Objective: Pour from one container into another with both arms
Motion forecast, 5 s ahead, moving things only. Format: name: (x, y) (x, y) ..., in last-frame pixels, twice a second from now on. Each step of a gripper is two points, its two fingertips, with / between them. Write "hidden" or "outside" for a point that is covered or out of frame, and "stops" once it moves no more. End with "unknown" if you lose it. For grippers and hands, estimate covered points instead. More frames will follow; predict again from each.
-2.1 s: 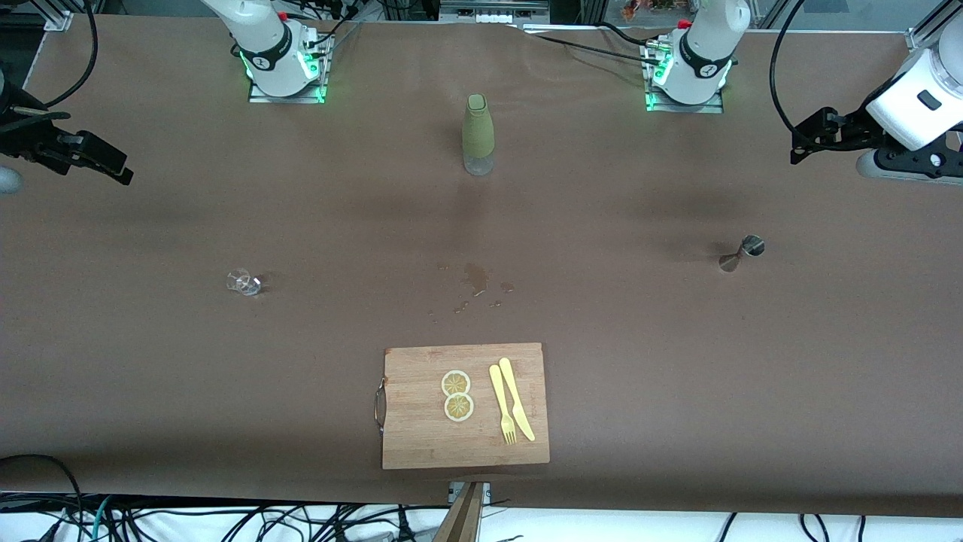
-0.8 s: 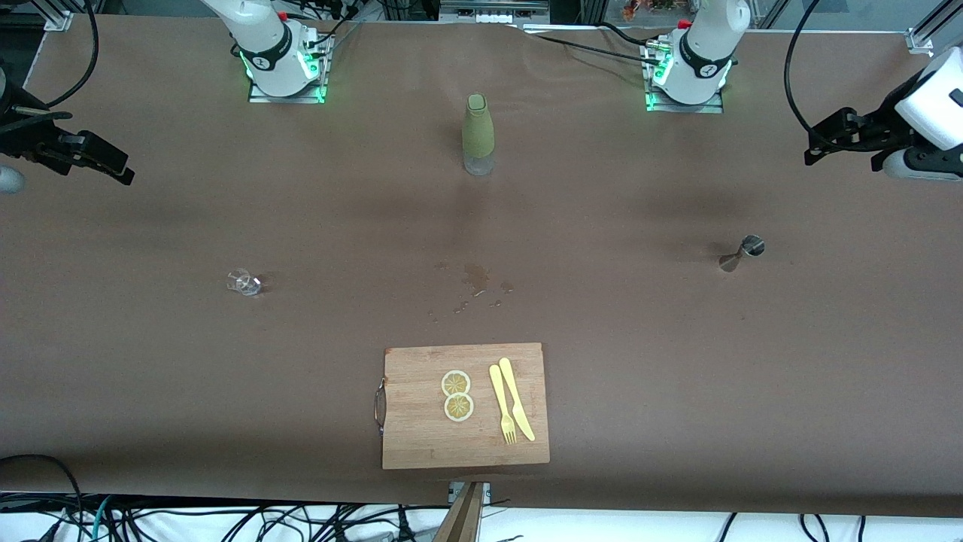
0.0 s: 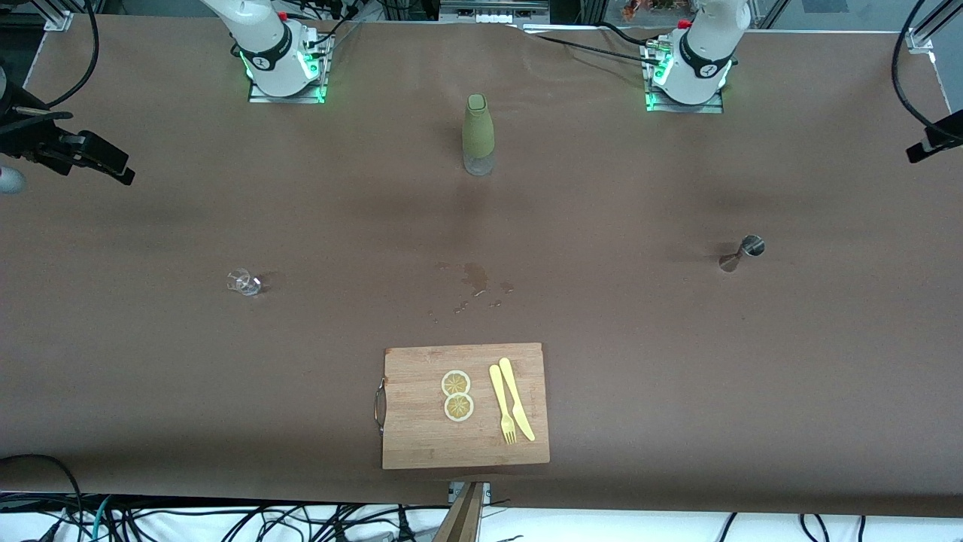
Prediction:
robot's left gripper: (910, 157)/outside (937, 162)/outside (943, 166)/outside (939, 170)/outside (954, 173)/outside (946, 189)/(950, 199) (925, 198)/(928, 210) (892, 207)/(892, 225) (870, 200)/(864, 226) (854, 197)/(847, 233) (832, 200)/(825, 240)
robot's right gripper: (70, 170)/(128, 180) (70, 177)/(128, 186) (97, 197)/(153, 201) (80, 223)/(124, 190) (128, 259)/(151, 218) (165, 280)/(173, 238) (191, 303)/(196, 262) (215, 308)/(219, 269) (239, 306)/(240, 267) (246, 303)/(246, 267) (255, 295)/(255, 275)

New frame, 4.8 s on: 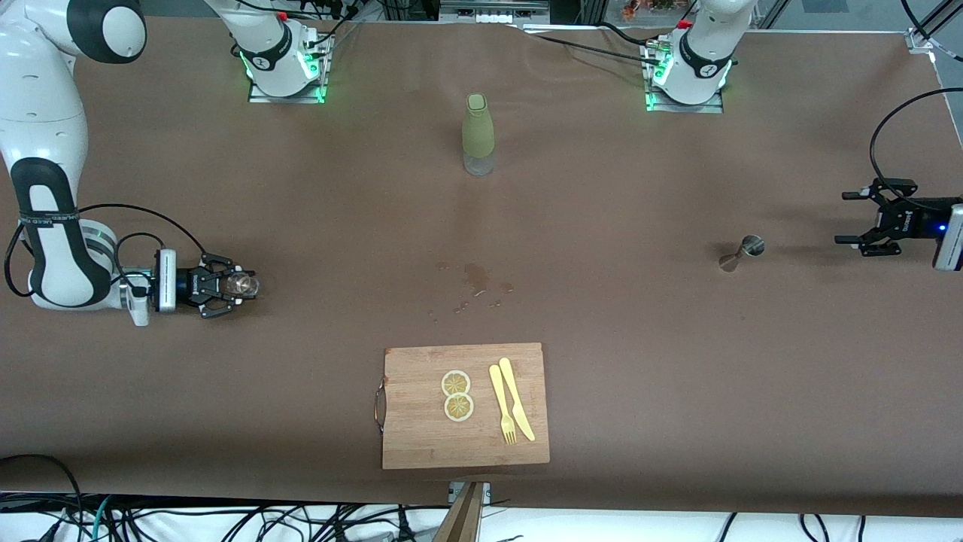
small clear glass cup: (244, 285) (264, 289) (284, 294) (318, 290) (365, 278) (396, 269) (416, 261) (437, 253) (446, 251) stops
metal jigger: (742, 253) (742, 253) (742, 253) (742, 253) (742, 253) (742, 253) (742, 253) (742, 253) (737, 255) (718, 259) (671, 265)
robot's left gripper: (842, 198)/(835, 238) (816, 203)/(808, 244) (788, 217)/(784, 257) (768, 225)/(767, 264) (748, 234)/(750, 273) (728, 236)/(729, 273) (716, 243)/(716, 266) (715, 253)/(715, 257) (713, 255)/(713, 259) (697, 257)/(697, 261) (644, 263)/(644, 267)
robot's right gripper: (253, 297)/(252, 273) (257, 295)/(257, 275) (282, 303)/(280, 282) (320, 303)/(320, 280) (370, 286)/(373, 262) (392, 282)/(397, 258) (408, 275)/(413, 251) (429, 265)/(434, 242) (443, 260)/(448, 237) stops

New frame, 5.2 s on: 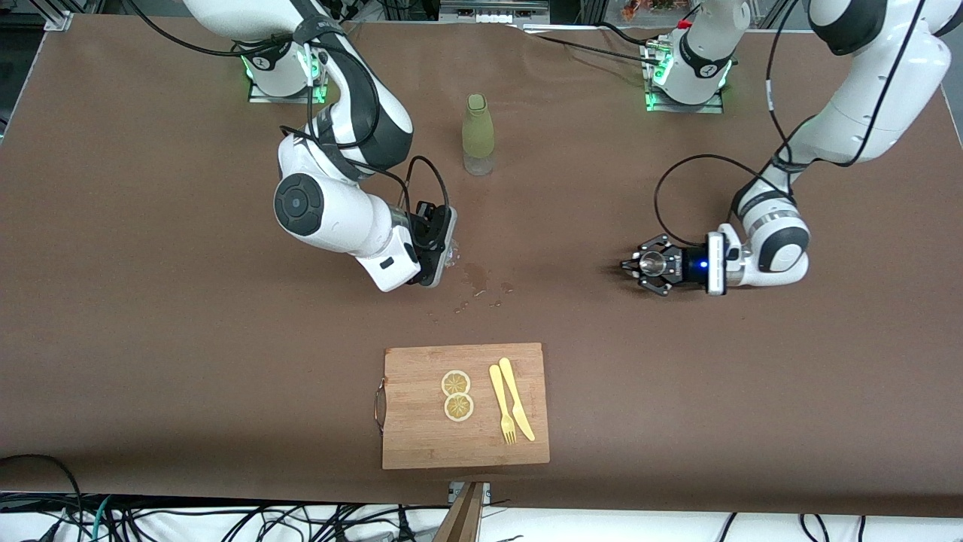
small clear glass cup: (448, 251) (446, 254) (456, 247) (475, 234) (492, 233) (495, 238) (495, 243) stops
metal jigger: (647, 267) (584, 262) (541, 258) (513, 254) (502, 254) (497, 254) stops
robot's left gripper: (620, 264)/(620, 268) (553, 262)/(553, 266) (508, 259)/(509, 263) (486, 258)/(487, 262) (476, 259)/(478, 263) (473, 261)/(475, 265) stops
robot's right gripper: (438, 265)/(445, 241) (435, 266)/(442, 242) (437, 261)/(445, 238) (451, 246)/(459, 224) (460, 243)/(469, 222) stops

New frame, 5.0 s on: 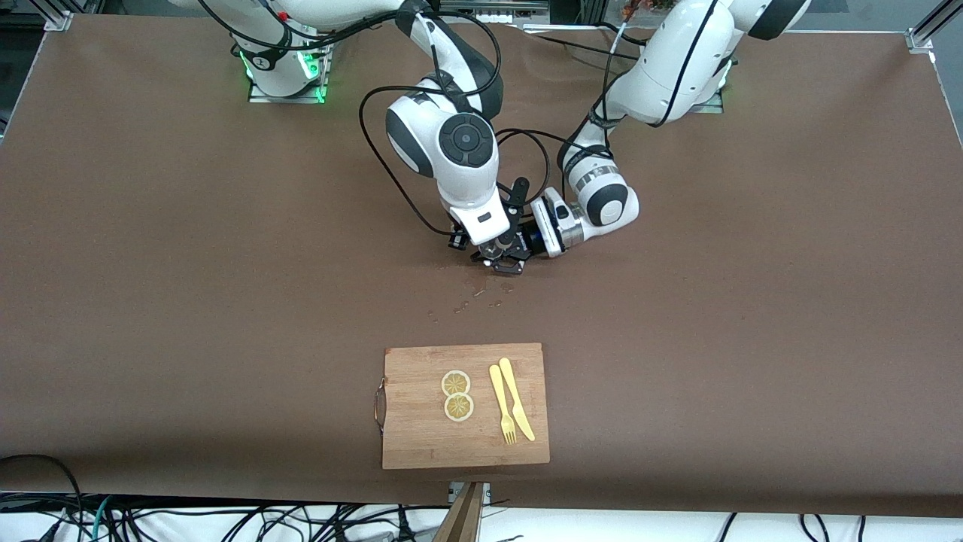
small clear glass cup: (494, 248) (494, 248) (495, 246) (481, 248) (462, 251) (431, 254) (353, 261) (275, 268) (217, 272) (214, 279) (223, 287)
metal jigger: (492, 254) (492, 254) (492, 254) (497, 259) (503, 265) (520, 271) (576, 280) (631, 289) (686, 289) (728, 284) (750, 274)
robot's left gripper: (469, 258)/(470, 262) (468, 258)/(469, 261) (467, 257)/(469, 260) (468, 258)/(469, 261) (472, 262)/(473, 266) (495, 286)/(497, 289) (549, 307)/(550, 311) (606, 303)/(607, 307) (656, 290)/(657, 294) (713, 286)/(713, 290) (721, 275)/(721, 278)
robot's right gripper: (463, 242)/(470, 221) (464, 244)/(471, 224) (462, 246)/(469, 226) (462, 247)/(469, 227) (450, 260)/(459, 238) (412, 267)/(423, 244) (337, 276)/(346, 251) (269, 286)/(276, 262) (221, 286)/(227, 263) (227, 293)/(232, 271) (230, 300)/(235, 280)

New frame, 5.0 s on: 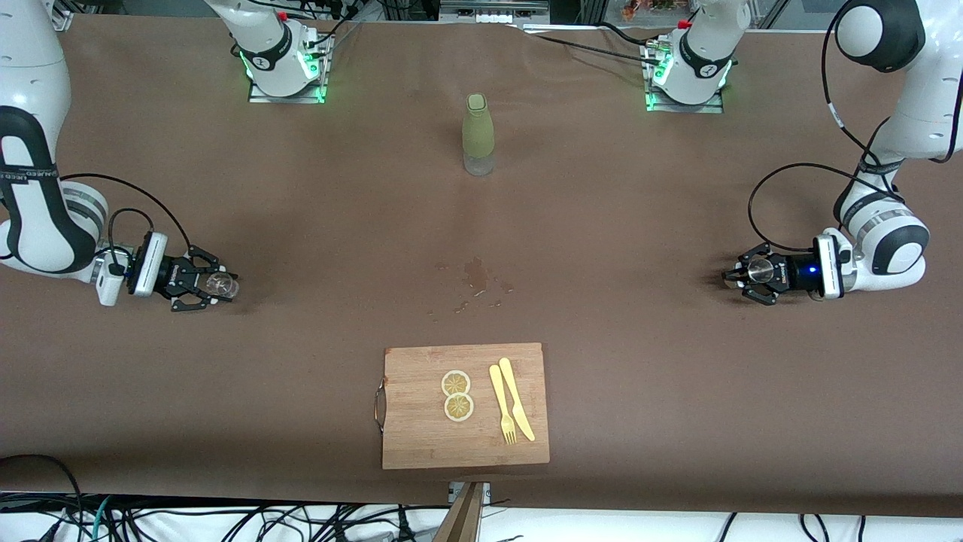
robot's left gripper: (722, 275)/(722, 279) (713, 271)/(713, 275) (715, 270)/(716, 274) (716, 269)/(717, 274) (715, 265)/(716, 277) (721, 252)/(725, 282) (744, 244)/(749, 282) (777, 240)/(776, 281) (793, 237)/(788, 283) (787, 227)/(784, 274) (764, 213)/(769, 260)
robot's right gripper: (231, 299)/(235, 279) (235, 307)/(240, 287) (217, 317)/(226, 280) (167, 311)/(178, 270) (153, 293)/(183, 254) (179, 248)/(226, 224) (144, 175)/(202, 168) (80, 145)/(139, 147) (66, 171)/(126, 173) (59, 170)/(118, 173) (59, 170)/(119, 174)

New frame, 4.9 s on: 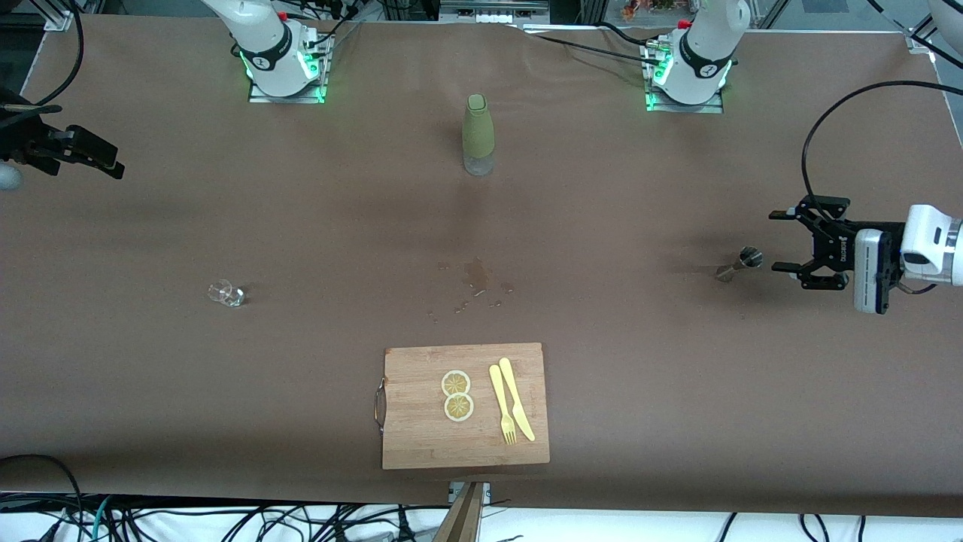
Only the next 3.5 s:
robot's left gripper: (770, 216)/(773, 263) (758, 214)/(769, 257) (760, 207)/(781, 246) (761, 201)/(802, 230) (767, 197)/(819, 212) (759, 165)/(815, 175) (787, 165)/(848, 171) (797, 165)/(859, 169)

